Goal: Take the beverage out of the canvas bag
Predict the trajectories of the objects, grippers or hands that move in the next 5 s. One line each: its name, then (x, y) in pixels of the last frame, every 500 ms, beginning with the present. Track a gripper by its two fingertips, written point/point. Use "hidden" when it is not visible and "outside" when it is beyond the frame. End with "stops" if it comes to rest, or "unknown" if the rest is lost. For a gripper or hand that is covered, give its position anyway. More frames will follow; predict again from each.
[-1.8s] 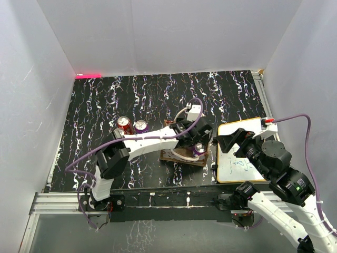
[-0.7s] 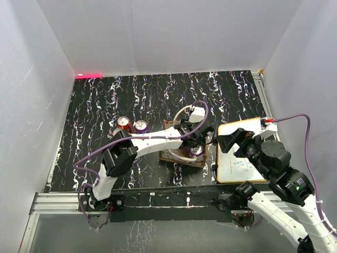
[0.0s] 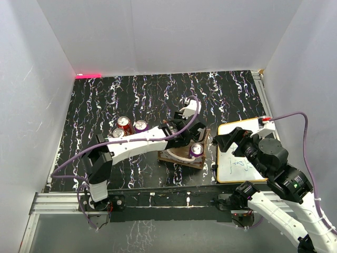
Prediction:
purple soda can: hidden (152, 110) hidden hidden hidden hidden (138, 145) stops
robot's left gripper: (181, 126)/(194, 130) (166, 110)/(181, 114) (132, 114)/(148, 114) (126, 145)/(140, 145) (133, 141)/(146, 140) (132, 137)/(145, 135) (129, 137)/(145, 134) (134, 125)/(153, 122) (163, 129)/(179, 133) (183, 139)/(198, 149) (186, 141)/(202, 152)
robot's right gripper: (216, 136)/(234, 138) (215, 135)/(233, 138) (212, 136)/(230, 138) (211, 136)/(229, 138) (211, 136)/(229, 138) (211, 136)/(229, 138) (210, 136)/(229, 138) (210, 136)/(228, 138) (202, 146)/(219, 147) (200, 154)/(214, 157) (204, 156)/(205, 156)

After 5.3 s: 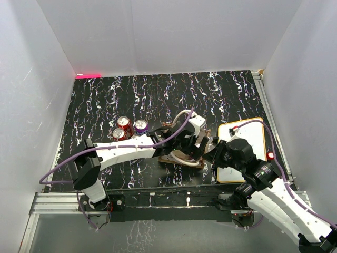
purple soda can: hidden hidden (195, 153) hidden (174, 124) hidden hidden (105, 133) stops
robot's left gripper: (188, 143)/(204, 154) (190, 143)/(205, 155) (190, 144)/(202, 154) (188, 139)/(198, 148) (160, 117)/(175, 123) (126, 112)/(141, 113) (93, 116)/(107, 111) (94, 131)/(105, 125) (96, 132)/(107, 126) (98, 132)/(109, 126) (97, 131)/(113, 122)

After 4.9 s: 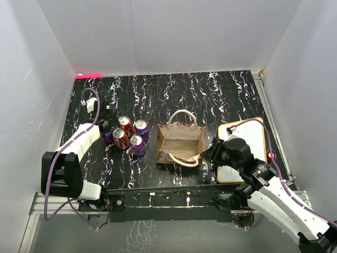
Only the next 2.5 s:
robot's left gripper: (97, 132)/(113, 123) (98, 121)/(114, 111) (111, 100)/(128, 92) (148, 113)/(165, 114) (126, 93)/(147, 98) (103, 91)/(126, 95)
robot's right gripper: (201, 154)/(205, 155) (199, 153)/(206, 155) (197, 153)/(208, 156) (194, 146)/(210, 148) (210, 115)/(230, 113) (252, 104)/(275, 97)

